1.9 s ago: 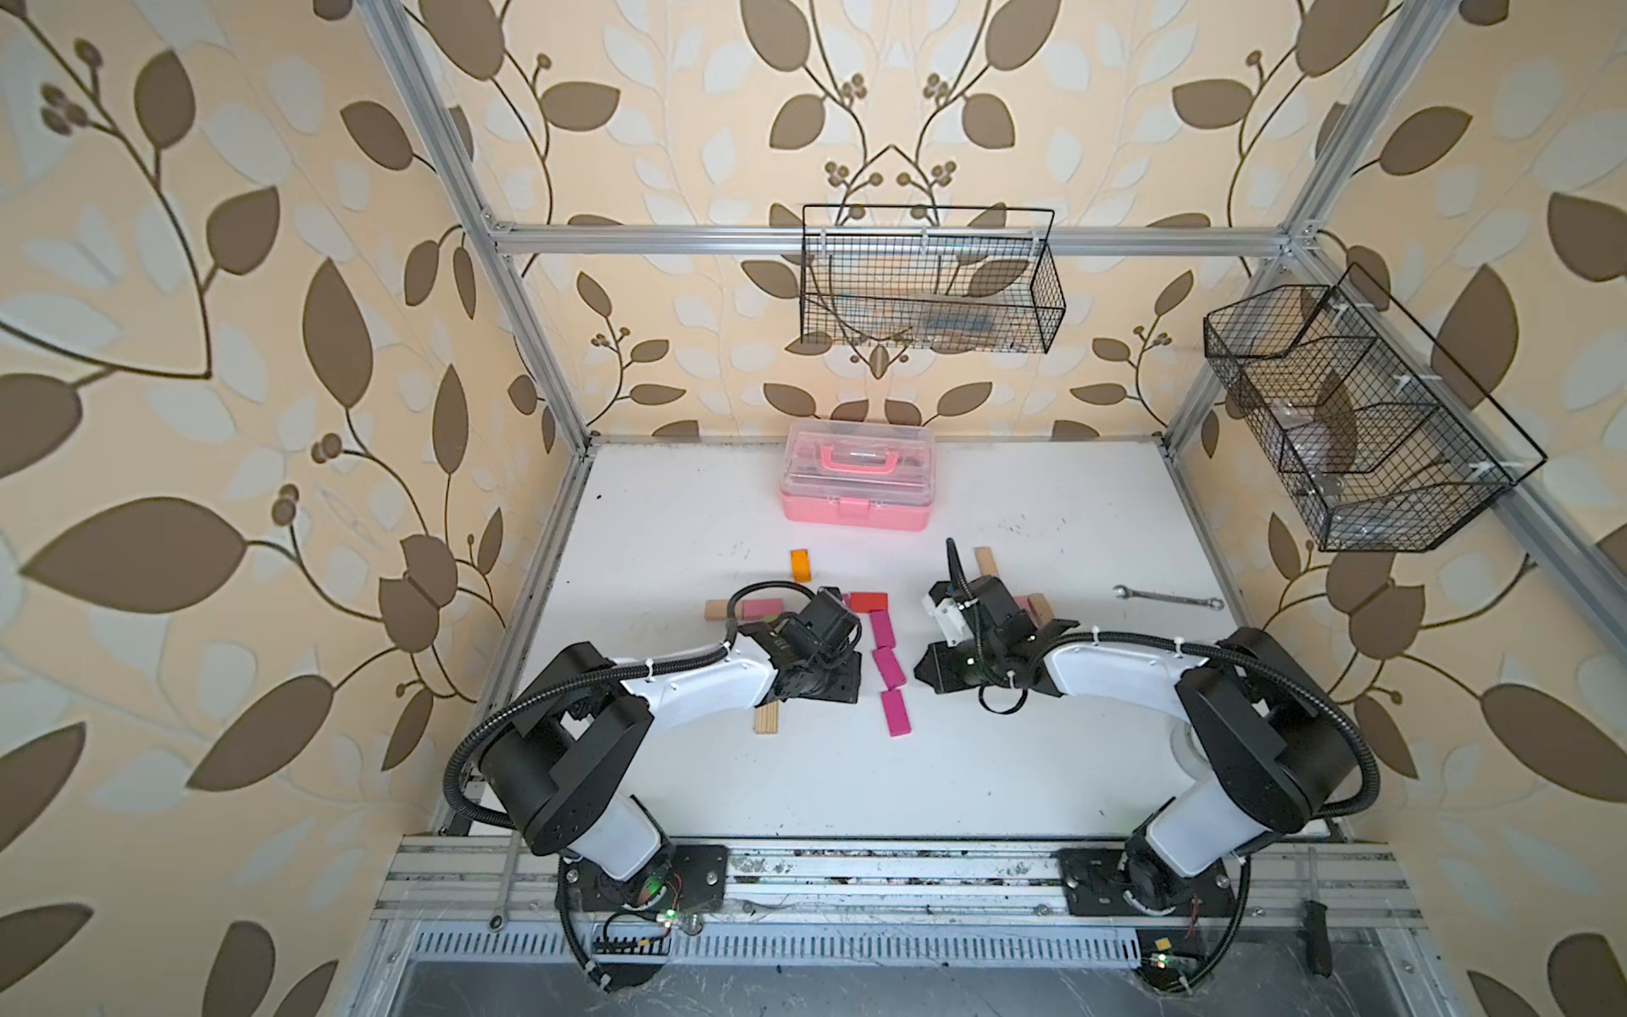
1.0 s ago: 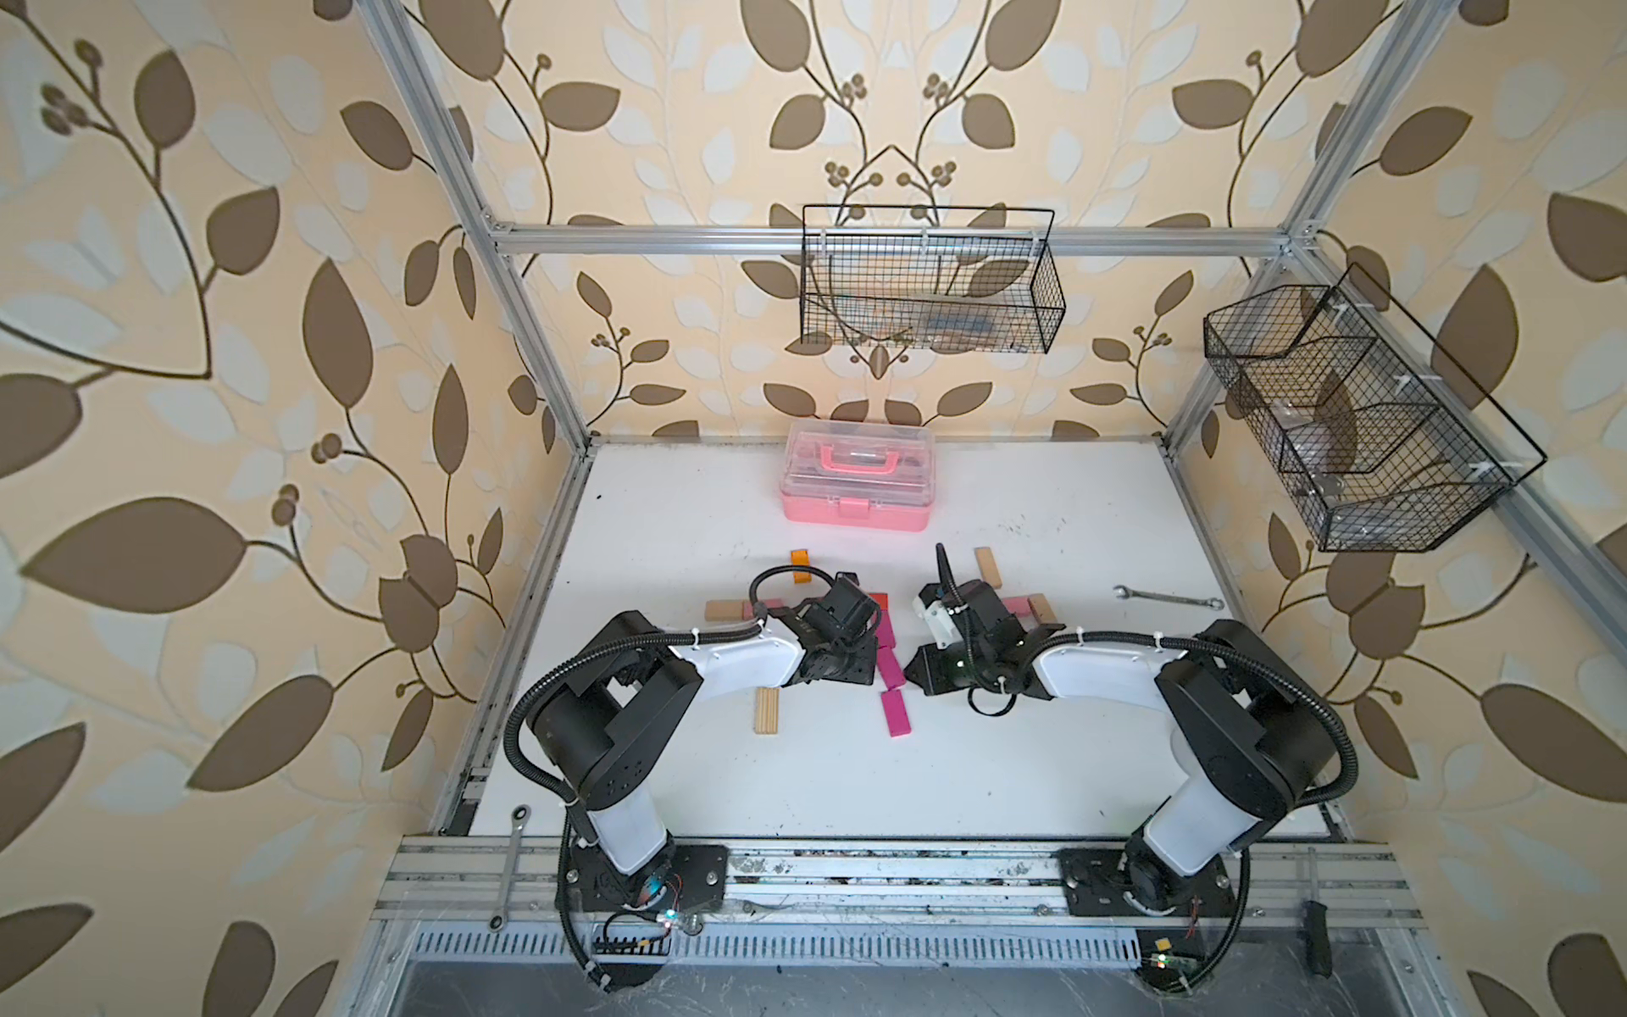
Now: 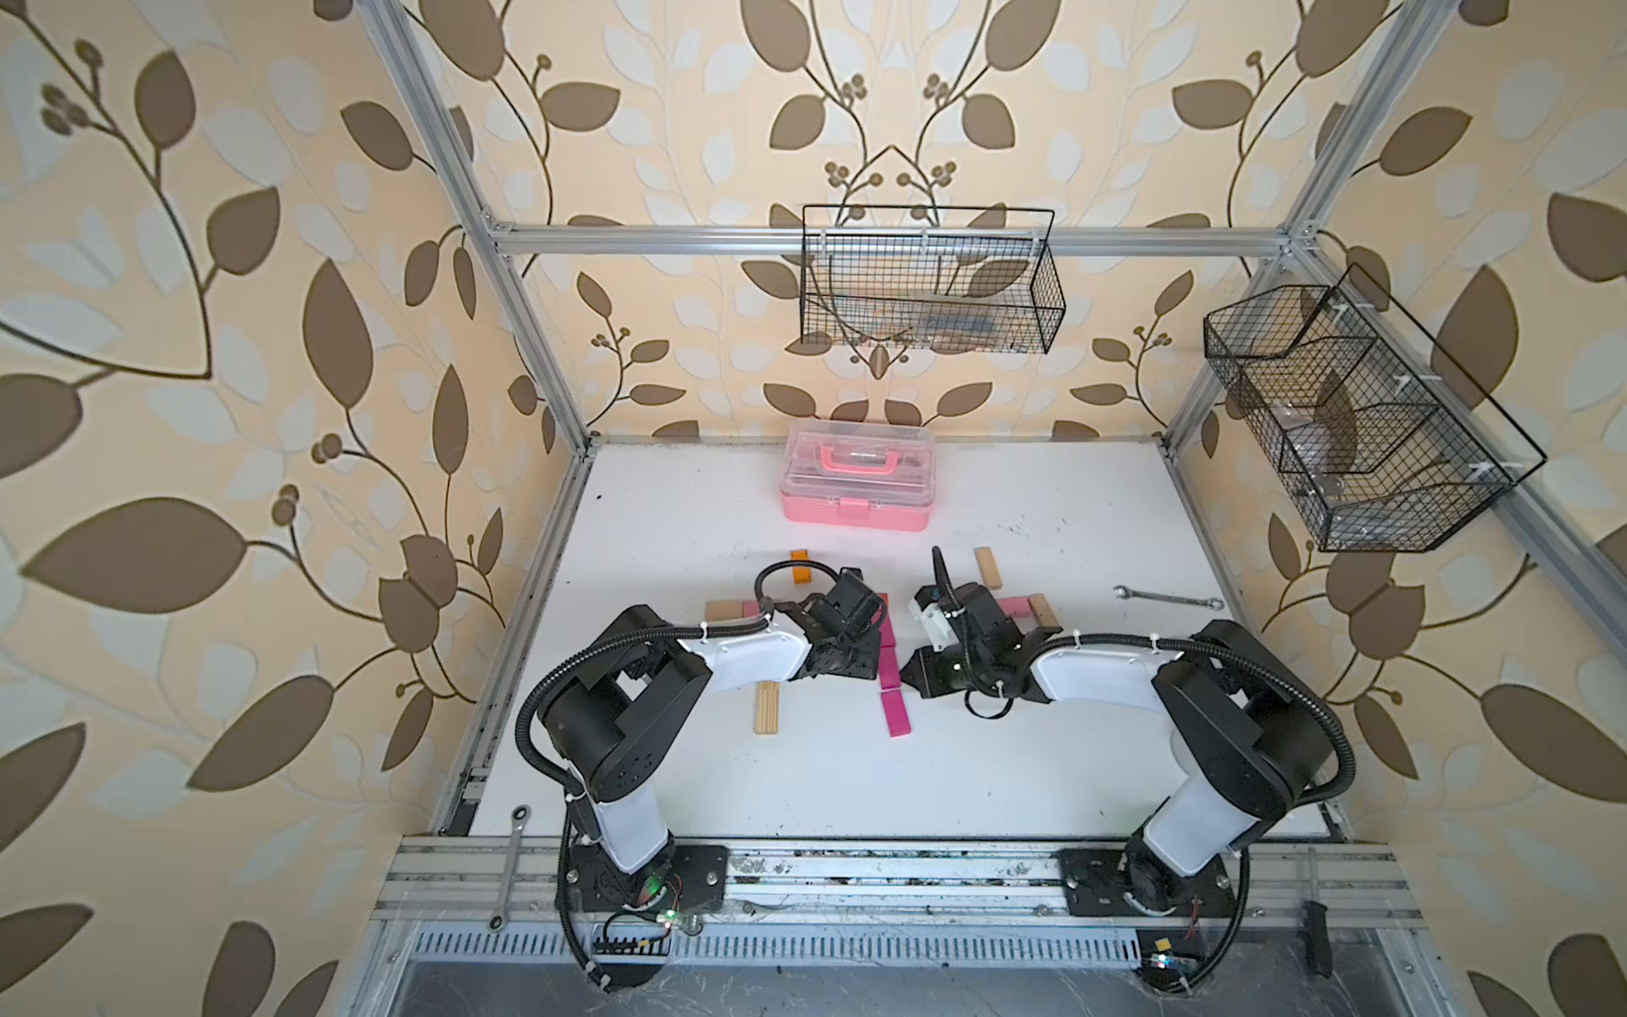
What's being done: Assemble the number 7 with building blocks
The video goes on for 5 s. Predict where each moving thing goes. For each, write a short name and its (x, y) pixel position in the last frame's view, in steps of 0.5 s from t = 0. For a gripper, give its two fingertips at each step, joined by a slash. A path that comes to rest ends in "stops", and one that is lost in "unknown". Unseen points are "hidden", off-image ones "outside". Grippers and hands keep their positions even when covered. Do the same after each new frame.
robot's left gripper: (840, 652)/(875, 657) (834, 652)/(877, 658) (813, 677)/(860, 685) (822, 702)/(868, 713) (823, 696)/(873, 708) (772, 644)/(840, 663) (747, 650)/(814, 677) (745, 651)/(812, 678) (745, 651)/(812, 678) (765, 646)/(831, 671) (791, 613)/(836, 616)
robot's right gripper: (902, 677)/(908, 676) (912, 681)/(918, 680) (914, 712)/(920, 710) (907, 721)/(914, 719) (918, 731)/(925, 728) (902, 758)/(909, 755) (888, 746)/(895, 744) (890, 737)/(898, 735) (885, 731)/(893, 729) (913, 672)/(922, 670) (914, 622)/(922, 620)

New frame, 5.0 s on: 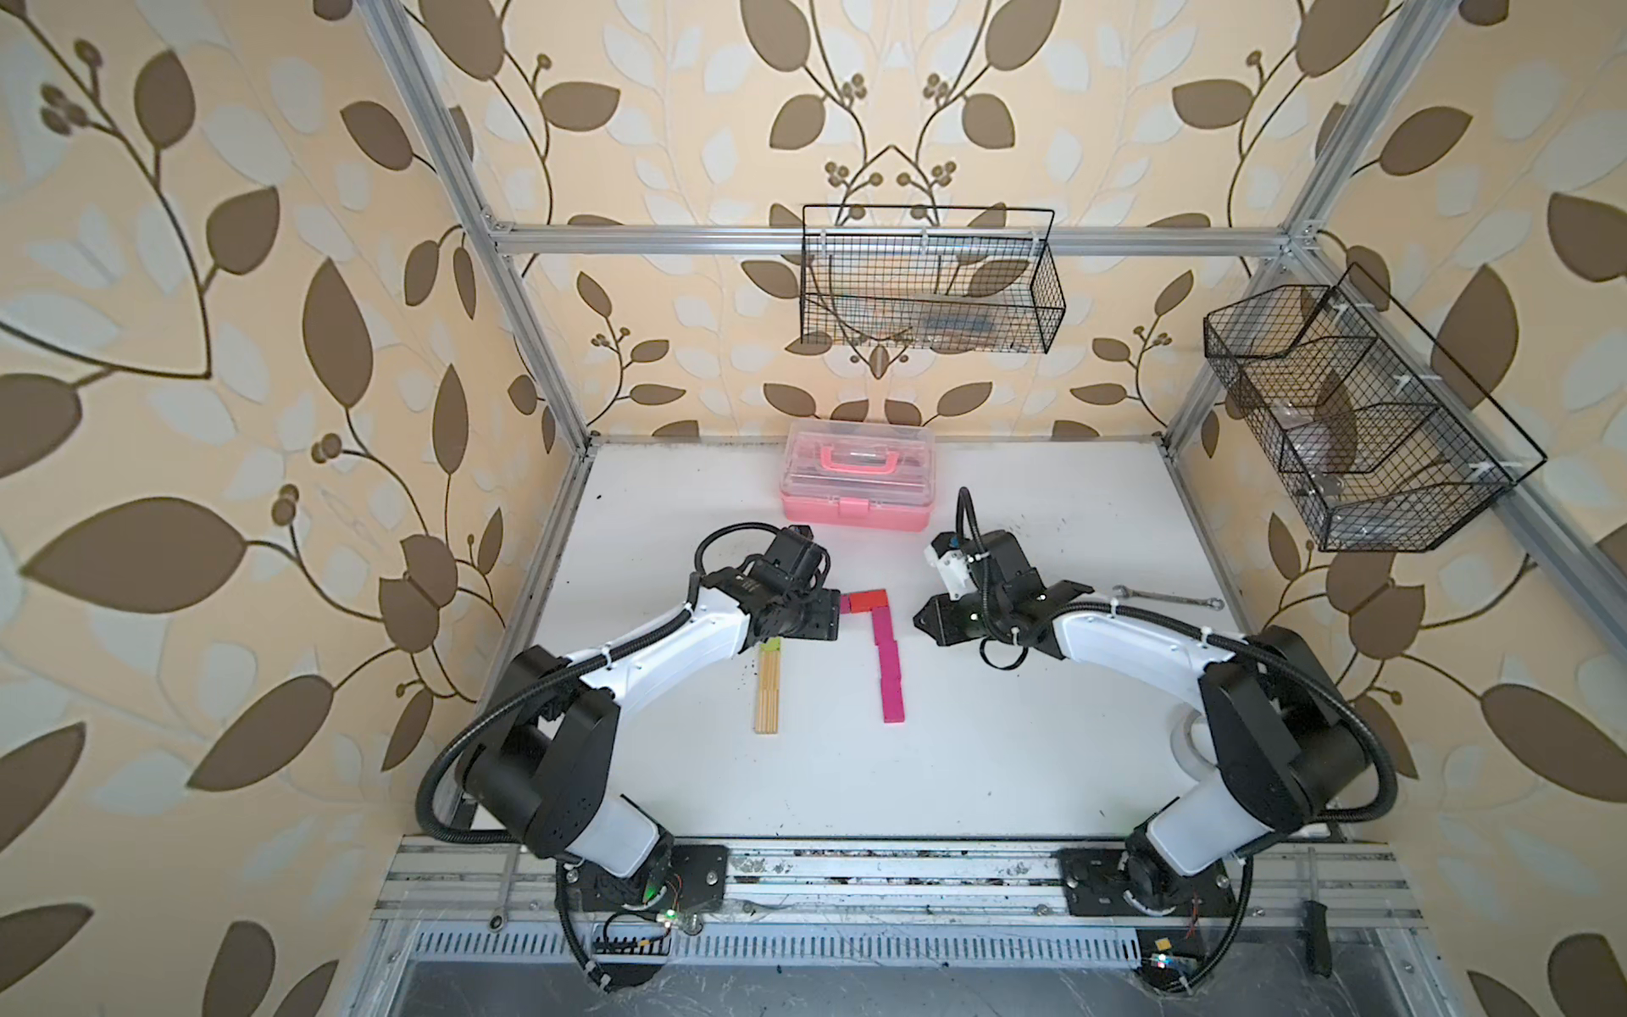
robot's left gripper: (791, 614)/(836, 616) (815, 592)/(817, 592) (810, 597)/(812, 597) (805, 601)/(807, 601) (812, 602)/(814, 602) (815, 599)/(817, 599) (811, 593)/(813, 593) (851, 614)/(853, 614) (861, 637)/(863, 637) (870, 632)/(872, 632) (876, 631)/(878, 631)

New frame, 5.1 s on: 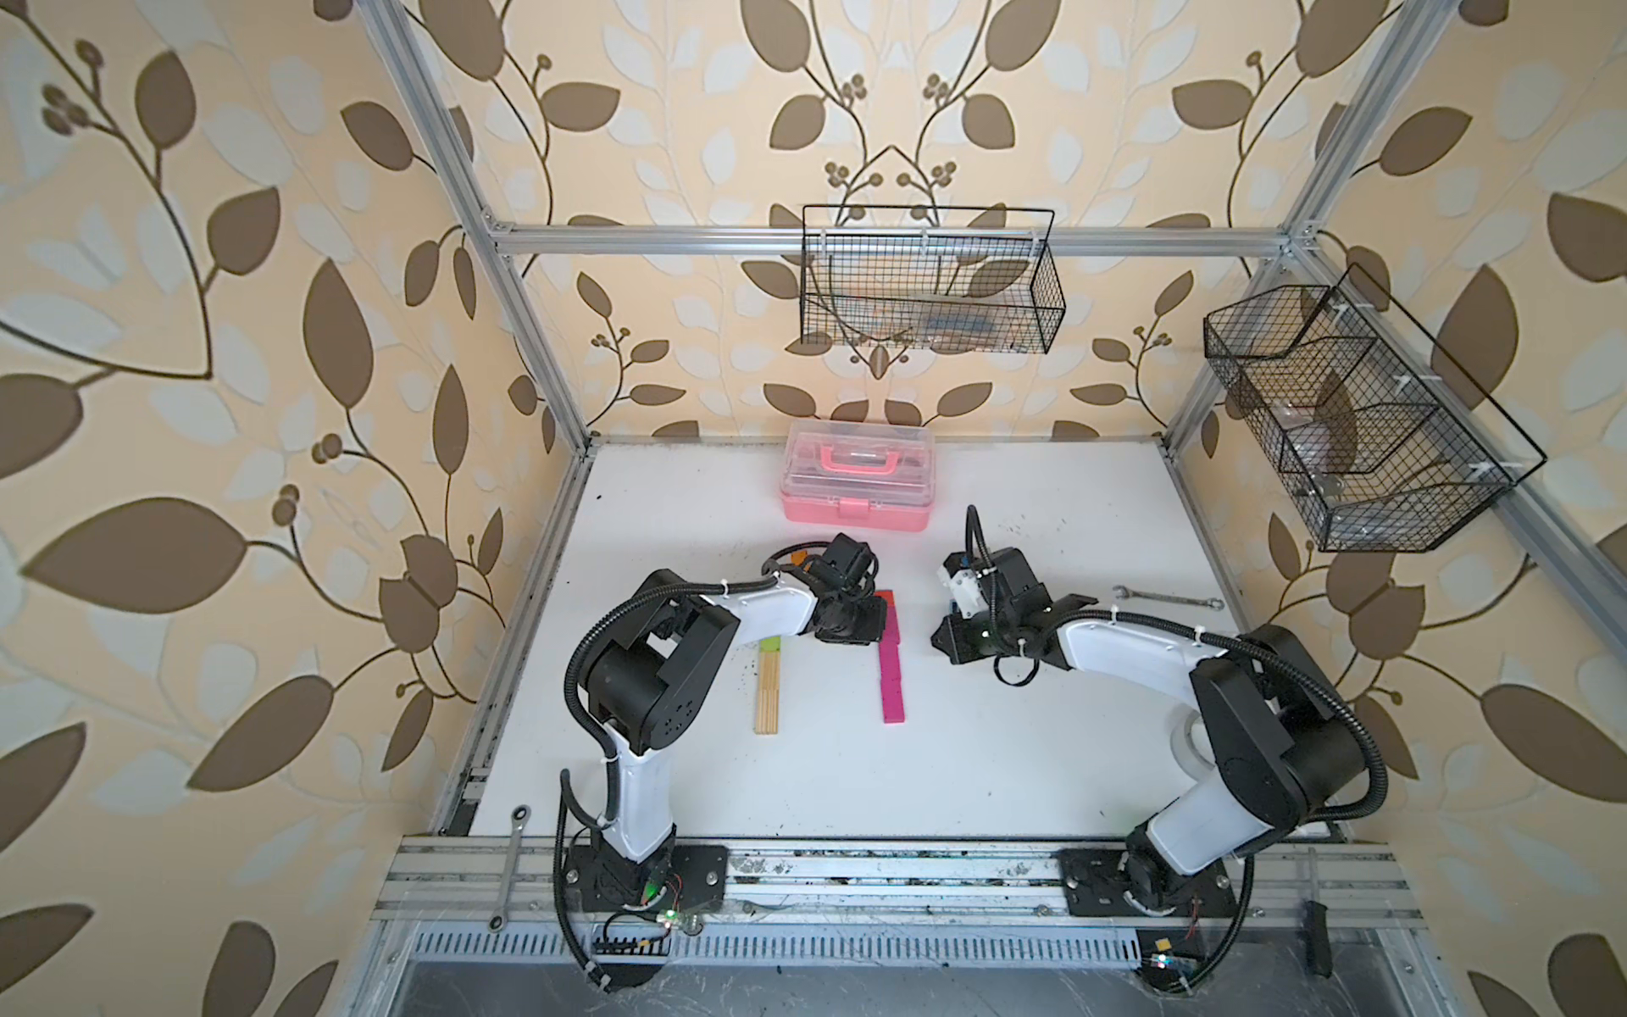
robot's left gripper: (876, 631)/(878, 631) (865, 636)/(867, 636) (870, 657)/(872, 657) (875, 662)/(877, 662) (877, 664)/(879, 664) (877, 663)/(879, 664) (879, 662)/(881, 662) (861, 684)/(863, 684) (872, 711)/(874, 711) (877, 705)/(879, 706) (882, 701)/(884, 701)
robot's right gripper: (932, 641)/(939, 640) (930, 640)/(937, 638) (931, 647)/(938, 645) (930, 647)/(937, 646) (920, 660)/(926, 659) (909, 667)/(916, 665) (906, 665)/(913, 664) (909, 669)/(916, 667) (913, 686)/(919, 684) stops

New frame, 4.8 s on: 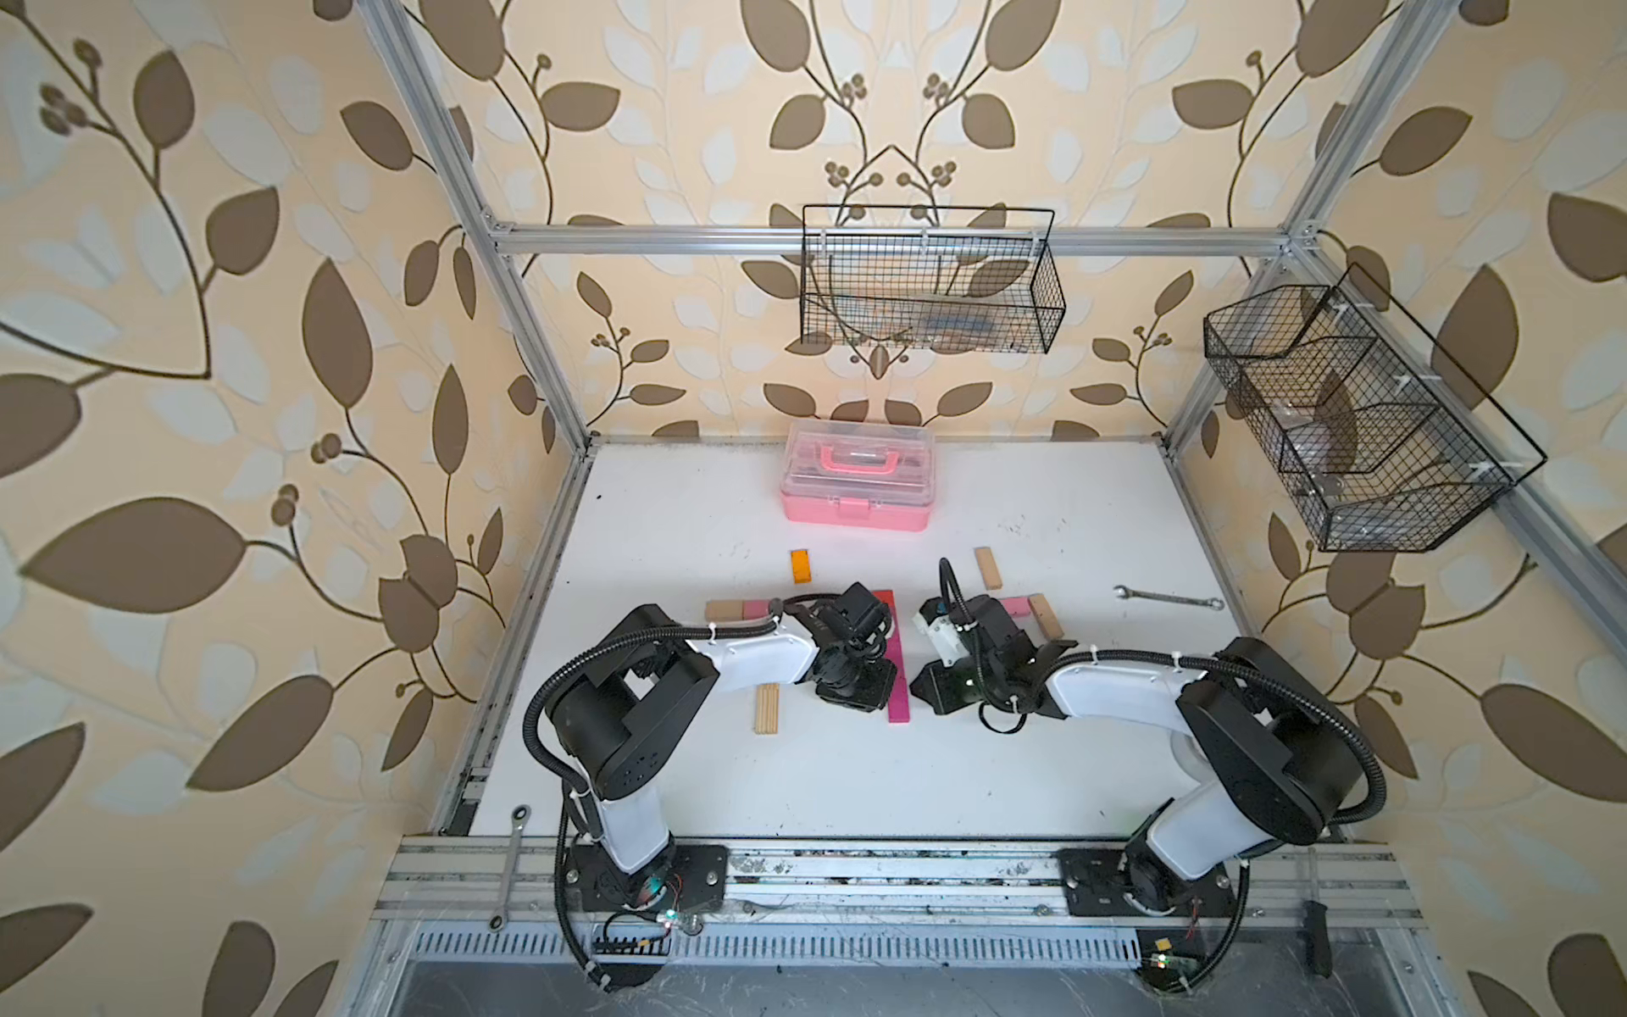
light pink block: (1009, 608) (1009, 608) hidden hidden (1009, 608) (1009, 608) (1009, 609) (1009, 610) (1015, 624) (1023, 650) (1025, 656)
plain wooden block: (986, 567) (986, 567) (986, 567) (986, 567) (986, 567) (989, 570) (996, 567) (1003, 565) (1008, 585) (1019, 604) (1016, 595)
robot's left gripper: (882, 701)/(884, 702) (871, 701)/(873, 702) (814, 645)/(873, 670) (803, 629)/(863, 661) (820, 623)/(877, 655) (835, 624)/(889, 657) (877, 610)/(929, 640) (905, 599)/(954, 629) stops
robot's right gripper: (912, 691)/(918, 689) (916, 687)/(923, 685) (957, 602)/(987, 598) (973, 560)/(1003, 558) (981, 567)/(1005, 562) (986, 575)/(999, 572) (1005, 586)/(1019, 585) (1004, 584)/(1017, 584) (996, 588)/(1009, 589) (1016, 624)/(1030, 625) (1013, 602)/(1026, 598)

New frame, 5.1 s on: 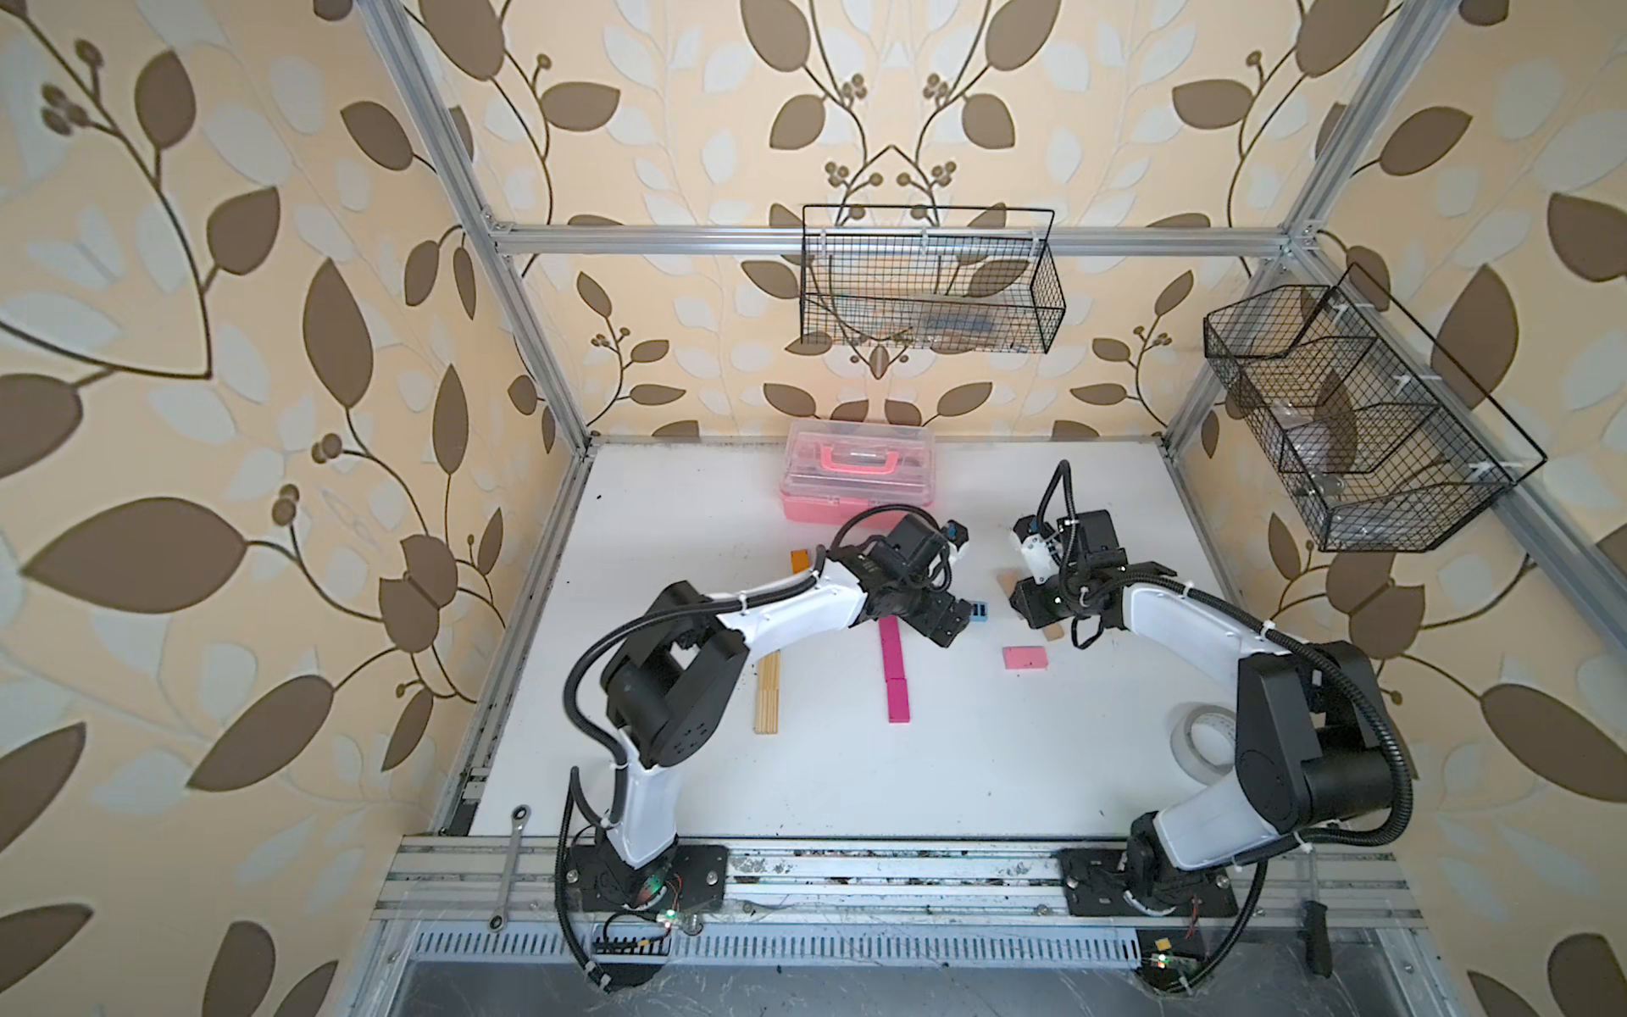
blue striped block: (966, 610) (966, 610) (966, 610) (966, 610) (966, 610) (966, 610) (967, 610) (968, 610) (969, 609) (966, 600) (952, 580)
plain wooden block: (1045, 615) (1045, 615) (1046, 617) (1047, 620) (1057, 648) (1063, 666) stops
robot's left gripper: (916, 588)/(966, 623) (858, 579)/(915, 618) (831, 590)/(890, 629) (826, 596)/(885, 637) (836, 600)/(892, 642) (839, 604)/(894, 646) (809, 612)/(867, 653) (803, 615)/(862, 655) (802, 615)/(861, 655) (795, 623)/(855, 662) (777, 640)/(836, 681)
robot's right gripper: (1011, 602)/(1025, 597) (1011, 582)/(1018, 570) (1026, 553)/(1044, 543) (1028, 586)/(1043, 583) (1037, 638)/(1049, 635) (1001, 594)/(1022, 587) (946, 608)/(964, 595) (956, 614)/(970, 596) (962, 622)/(969, 601) (973, 613)/(976, 597) (955, 585)/(955, 570)

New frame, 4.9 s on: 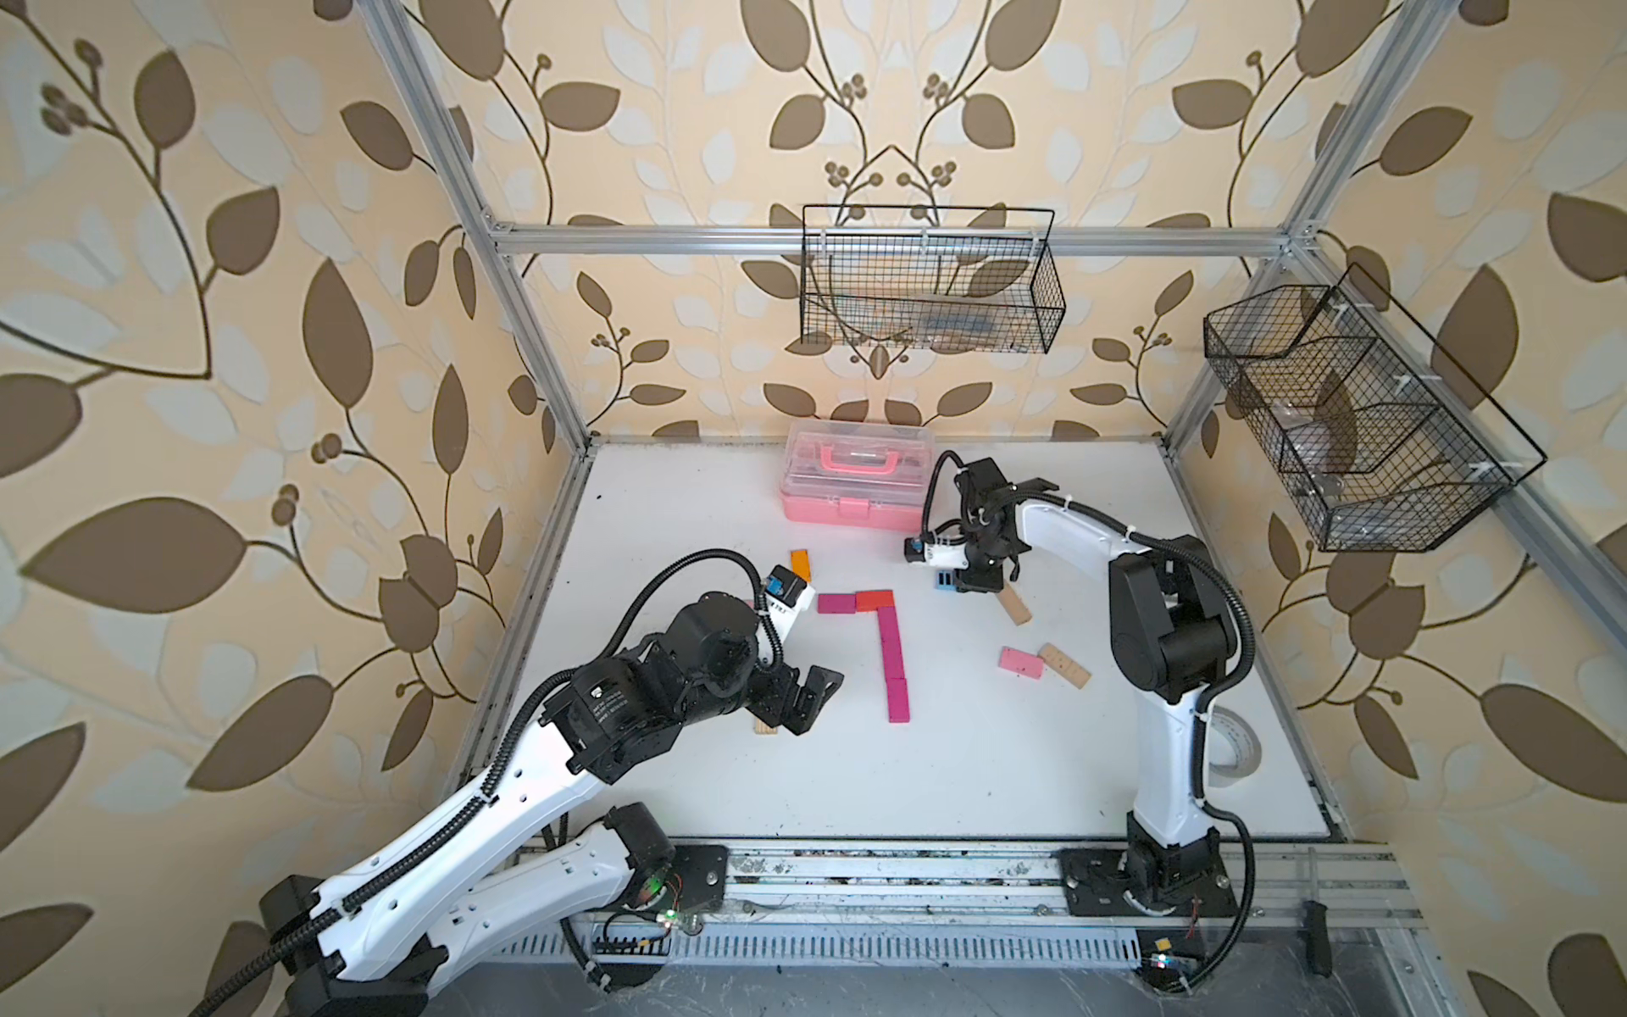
robot's left gripper: (779, 639)/(839, 680) (774, 642)/(835, 682) (775, 642)/(835, 682) (778, 643)/(838, 684) (783, 647)/(841, 689) (786, 648)/(843, 692) (785, 647)/(842, 691) (785, 647)/(842, 691) (784, 646)/(841, 691) (784, 646)/(841, 690) (820, 634)/(876, 673)
robot's right gripper: (959, 589)/(959, 574) (948, 592)/(945, 573) (951, 578)/(956, 552) (993, 589)/(1013, 572) (1007, 606)/(1021, 598) (997, 603)/(1001, 593) (1000, 584)/(1001, 569) (996, 543)/(1005, 530) (1002, 551)/(1004, 551) (981, 563)/(982, 562) (1009, 563)/(1011, 562)

